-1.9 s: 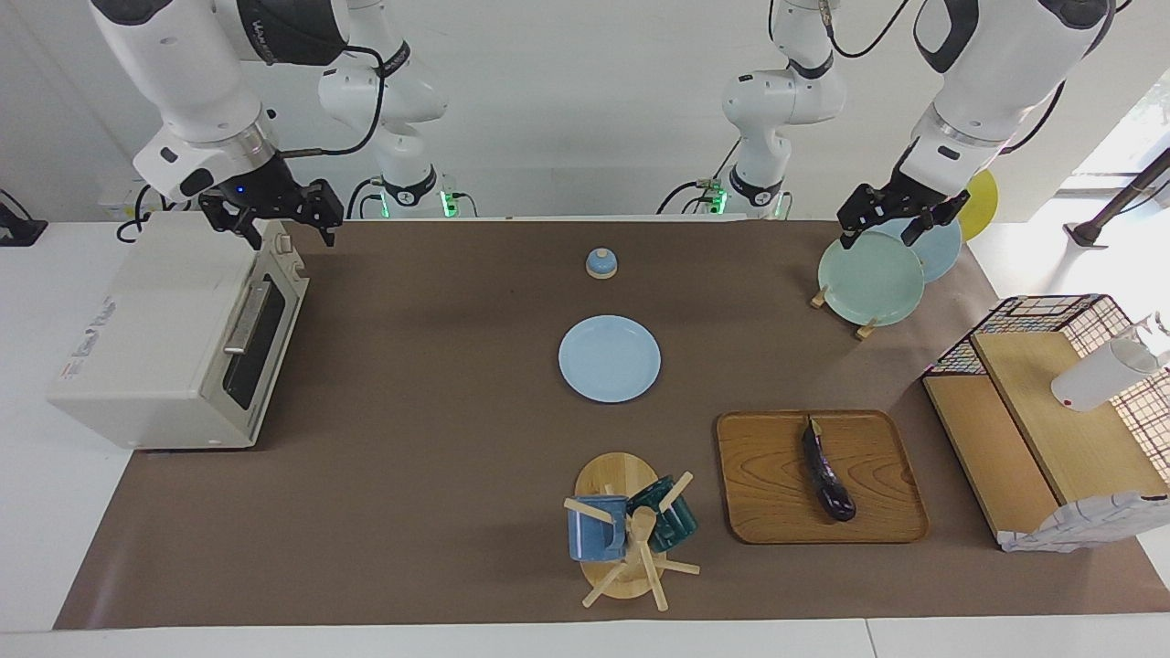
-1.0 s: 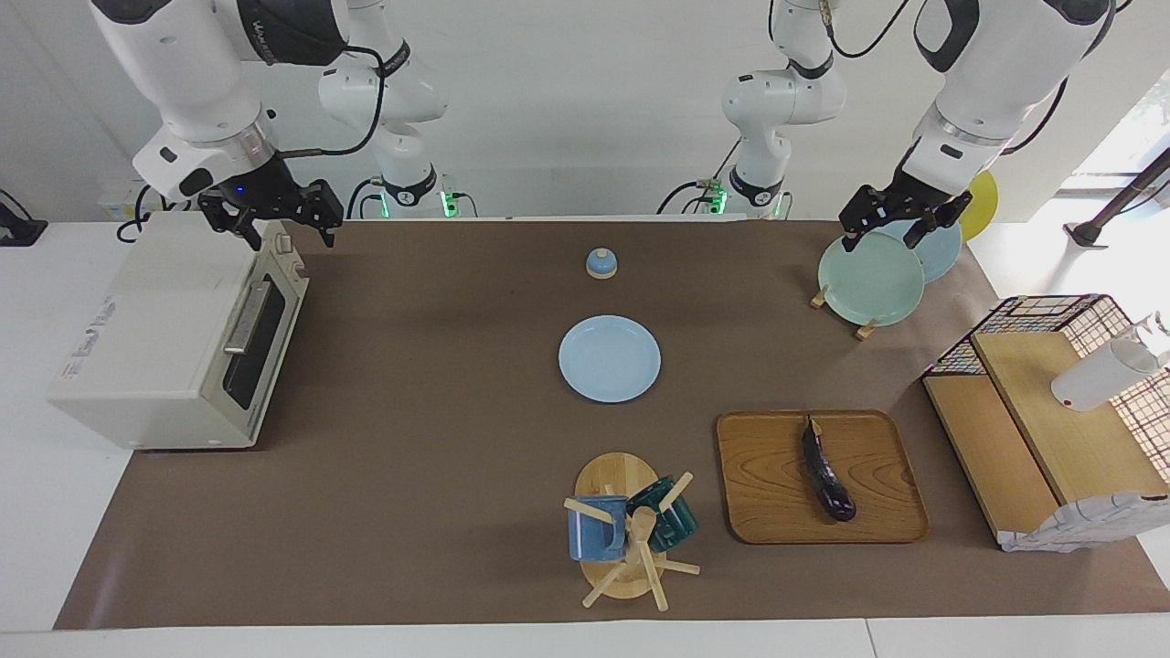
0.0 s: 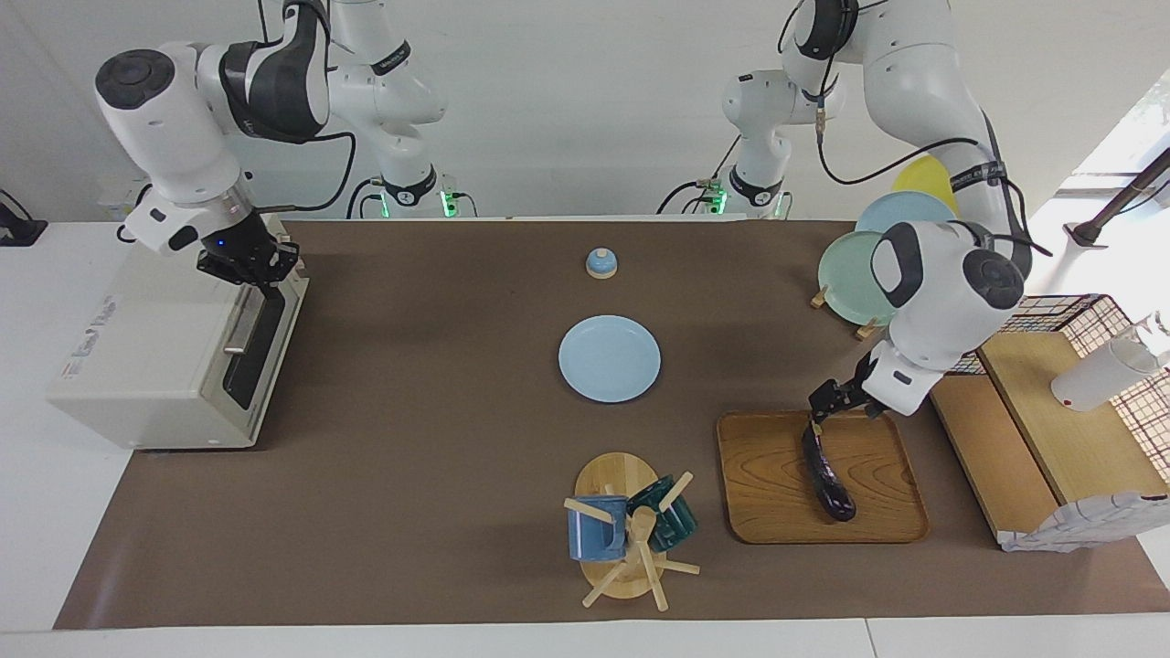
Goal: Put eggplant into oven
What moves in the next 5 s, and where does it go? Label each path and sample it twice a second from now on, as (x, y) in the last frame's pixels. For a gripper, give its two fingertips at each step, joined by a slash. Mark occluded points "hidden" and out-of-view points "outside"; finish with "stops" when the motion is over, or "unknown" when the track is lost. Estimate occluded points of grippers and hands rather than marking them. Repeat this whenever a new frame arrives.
purple eggplant: (826, 472) (826, 472) (826, 472) (825, 468) (788, 381) (693, 347) (632, 355) (617, 362) stops
oven door with glass window: (263, 340) (263, 340) (263, 340) (264, 340) (283, 350) (301, 360) (311, 366) stops
left gripper: (263, 298)/(278, 289) (252, 311)/(265, 298) (247, 316)/(260, 302) (249, 317)/(260, 306) (308, 335)/(317, 322) (347, 354)/(356, 340) (363, 367)/(372, 352) (371, 371)/(379, 357) (384, 372)/(396, 360) (406, 364)/(434, 359) (533, 336)/(584, 331)
right gripper: (815, 420)/(872, 415) (798, 459)/(844, 459) (792, 464)/(839, 464) (803, 464)/(825, 462) (769, 371)/(791, 368) (676, 336)/(698, 333) (617, 345)/(639, 342) (602, 356)/(625, 354) (601, 352)/(627, 350) (645, 344)/(696, 342) (758, 318)/(818, 320)

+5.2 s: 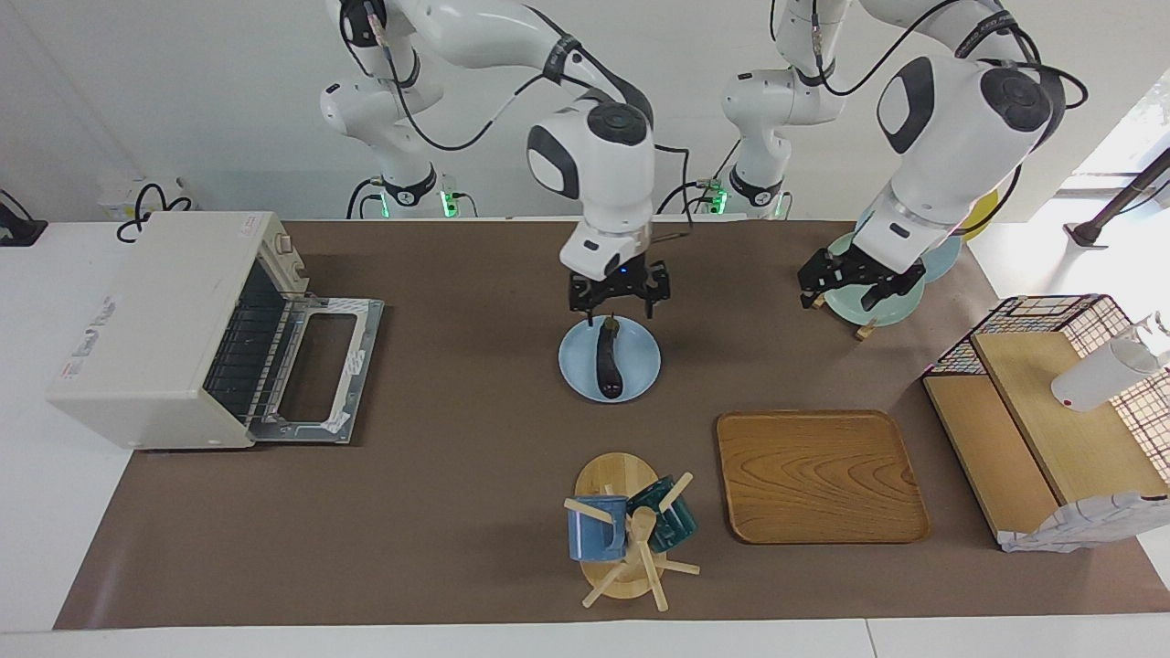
purple eggplant: (609, 360) (609, 360) (609, 360) (609, 360) (609, 360) (594, 356) (540, 356) (389, 346) (265, 356) (244, 356) (249, 343)
light blue plate: (609, 358) (609, 358) (609, 358) (609, 358) (609, 358) (598, 356) (553, 352) (404, 340) (278, 351) (254, 349) (253, 338)
left gripper: (590, 324)/(649, 318) (643, 358)/(688, 353) (642, 359)/(674, 354) (646, 355)/(670, 349) (649, 353)/(661, 349) (642, 349)/(649, 345) (601, 343)/(609, 338) (459, 336)/(466, 331) (333, 342)/(340, 334) (307, 342)/(314, 334) (305, 336)/(313, 328)
right gripper: (806, 307)/(867, 311) (829, 272)/(893, 275) (838, 265)/(902, 267) (845, 265)/(909, 267) stops

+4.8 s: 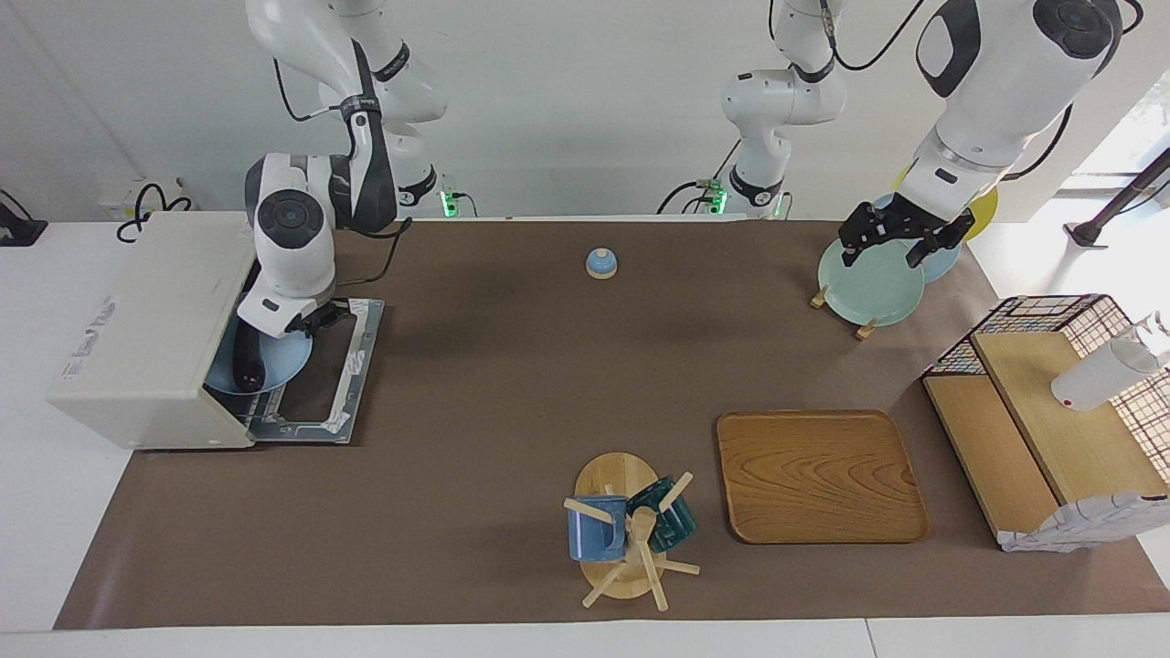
purple eggplant: (247, 345) (253, 338) (259, 336) (268, 339) (273, 340) (273, 340) (271, 340) (258, 337) (245, 334) hidden hidden
light blue plate: (252, 340) (254, 334) (258, 334) (267, 340) (269, 342) (269, 342) (268, 342) (255, 339) (239, 336) (222, 336) (212, 336)
oven door with glass window: (318, 369) (318, 369) (318, 369) (318, 369) (318, 369) (318, 369) (317, 369) (304, 362) (286, 352) (258, 342) (263, 340)
left gripper: (305, 336)/(313, 329) (305, 335)/(314, 327) (303, 336)/(325, 330) (367, 352)/(379, 345) (385, 363)/(392, 356) (378, 369)/(385, 362) (372, 369)/(379, 362) (354, 360)/(361, 352) (324, 346)/(331, 338) (263, 321)/(273, 312) (259, 291)/(278, 282)

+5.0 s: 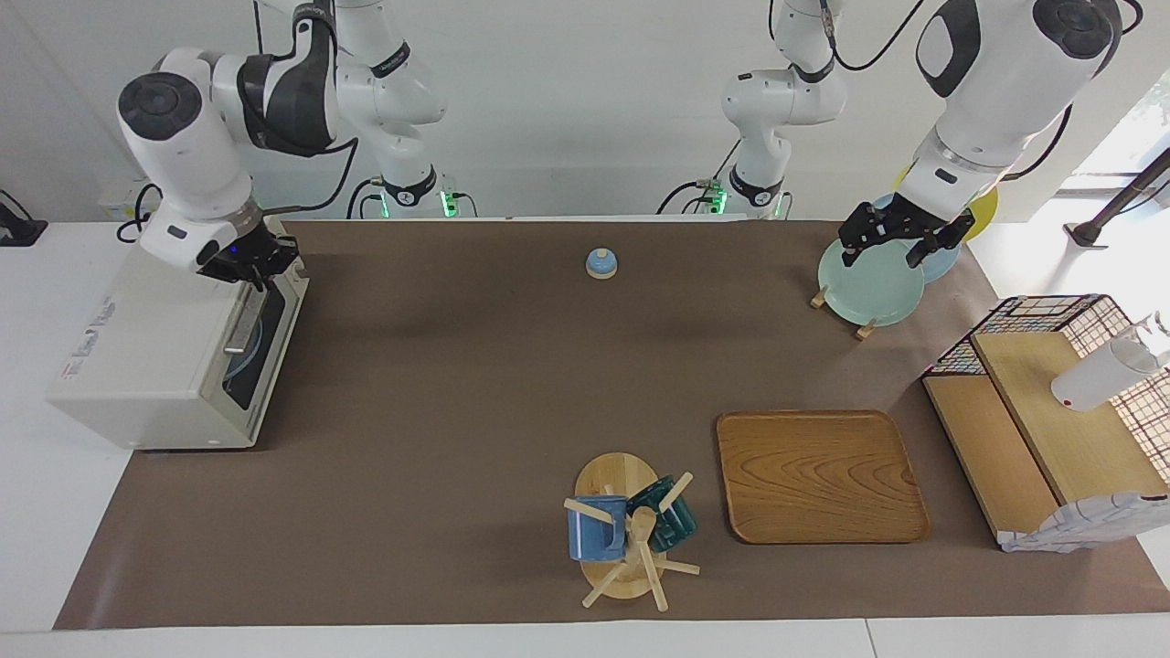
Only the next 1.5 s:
left gripper: (260, 292)/(276, 283) (253, 267)/(309, 255) (254, 257)/(325, 244) (256, 254)/(330, 243)

